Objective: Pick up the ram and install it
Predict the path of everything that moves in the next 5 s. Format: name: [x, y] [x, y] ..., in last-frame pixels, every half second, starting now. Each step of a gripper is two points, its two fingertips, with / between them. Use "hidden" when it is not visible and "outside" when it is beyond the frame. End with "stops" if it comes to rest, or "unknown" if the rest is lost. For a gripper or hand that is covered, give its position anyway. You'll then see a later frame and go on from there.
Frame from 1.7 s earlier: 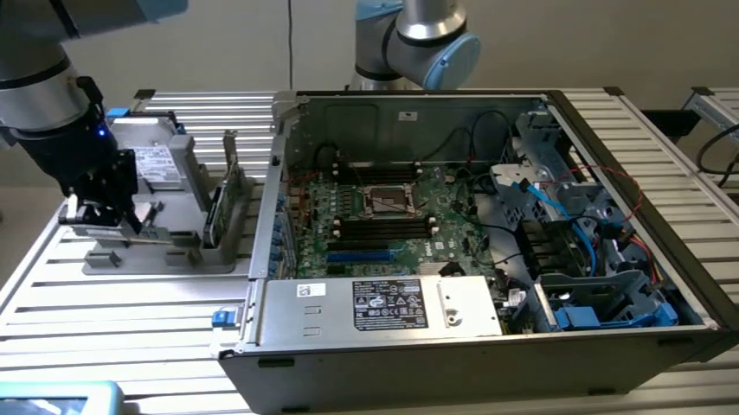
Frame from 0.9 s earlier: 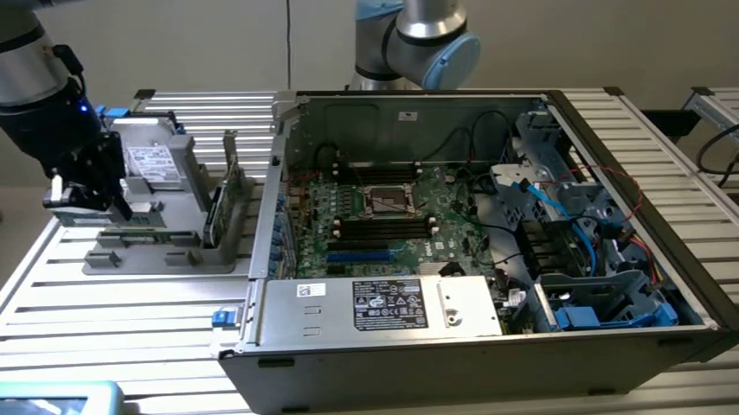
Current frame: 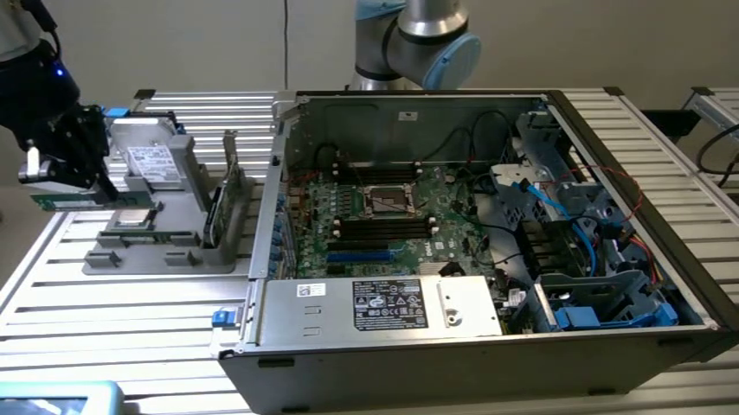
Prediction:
green RAM stick: [94, 201] [90, 188] [86, 175] [82, 163] [86, 149] [97, 136] [119, 131] [142, 128] [164, 126] [188, 124] [214, 122]
gripper: [108, 198]/[107, 200] [103, 185]/[101, 188] [100, 173]/[98, 175] [100, 160]/[99, 162] [106, 145]/[105, 148] [121, 132]/[120, 135] [143, 128]/[142, 130] [166, 125]/[165, 128] [189, 123]/[188, 125] [213, 120]/[212, 123] [236, 119]/[236, 121]

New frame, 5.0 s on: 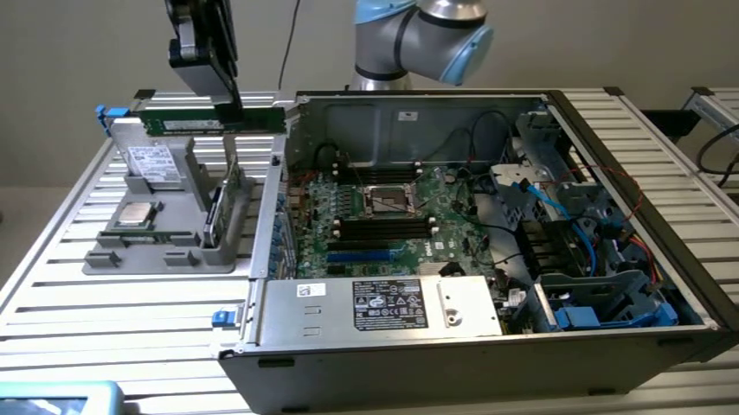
green RAM stick: [214, 122] [237, 120] [260, 118] [285, 118] [310, 119] [330, 121] [345, 124] [360, 126] [375, 129] [388, 131] [391, 131]
gripper: [236, 119]/[236, 121] [260, 117]/[260, 120] [284, 116]/[284, 118] [308, 115]/[308, 118] [332, 116]/[333, 118] [356, 119]/[356, 122] [379, 124]/[379, 127] [393, 128]/[394, 131] [401, 129]/[401, 131] [406, 129]/[407, 132] [410, 130]/[411, 132]

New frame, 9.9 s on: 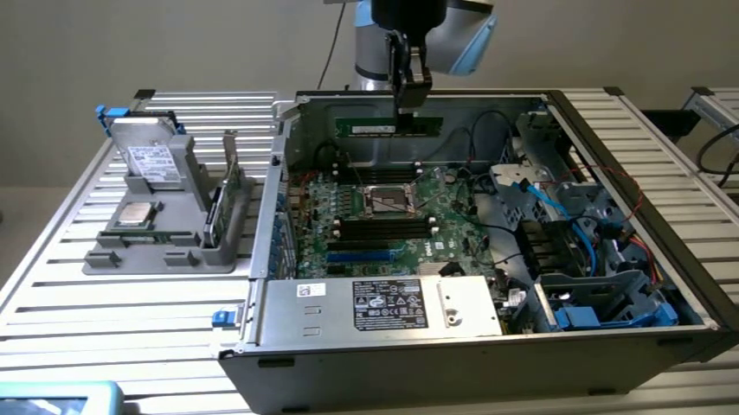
green RAM stick: [389, 127] [390, 131] [391, 134] [391, 136] [392, 137] [393, 139] [393, 142] [394, 144] [393, 148] [392, 153] [391, 158]
gripper: [403, 125]/[403, 127] [403, 129]/[404, 131] [404, 132]/[404, 134] [405, 133]/[405, 135] [405, 135]/[406, 137] [406, 137]/[406, 139] [407, 140]/[408, 142] [407, 141]/[407, 143] [406, 145]/[407, 147] [406, 150]/[407, 152] [405, 156]/[405, 158]

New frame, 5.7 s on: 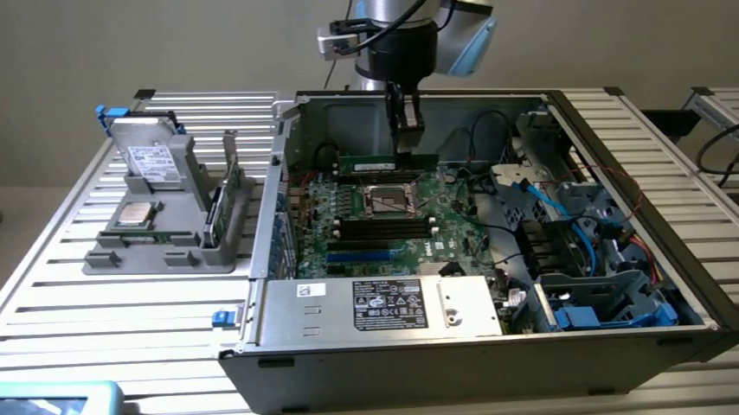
green RAM stick: [388, 164] [388, 169] [388, 174] [388, 179] [388, 183] [389, 187] [389, 192] [389, 196] [388, 199] stops
gripper: [401, 163]/[402, 164] [401, 169]/[402, 170] [401, 173]/[402, 175] [402, 177]/[403, 179] [402, 181]/[403, 183] [402, 186]/[402, 188] [401, 191]/[402, 193] [400, 195]/[401, 197] [400, 198]/[400, 200] stops

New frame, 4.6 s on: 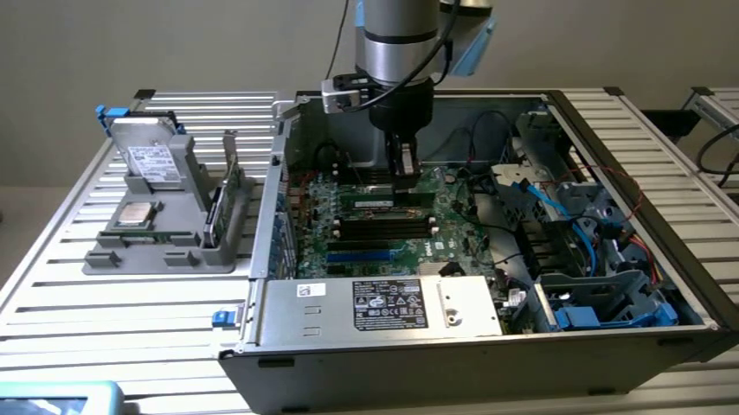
green RAM stick: [388, 202] [388, 203] [387, 205] [387, 208] [387, 208] [387, 210] [387, 211] stops
gripper: [399, 200]/[400, 202] [399, 201]/[399, 203] [399, 204]/[399, 205] [399, 206]/[400, 208] [399, 207]/[399, 209] [399, 208]/[400, 210] [399, 210]/[400, 211] [399, 211]/[399, 213] stops

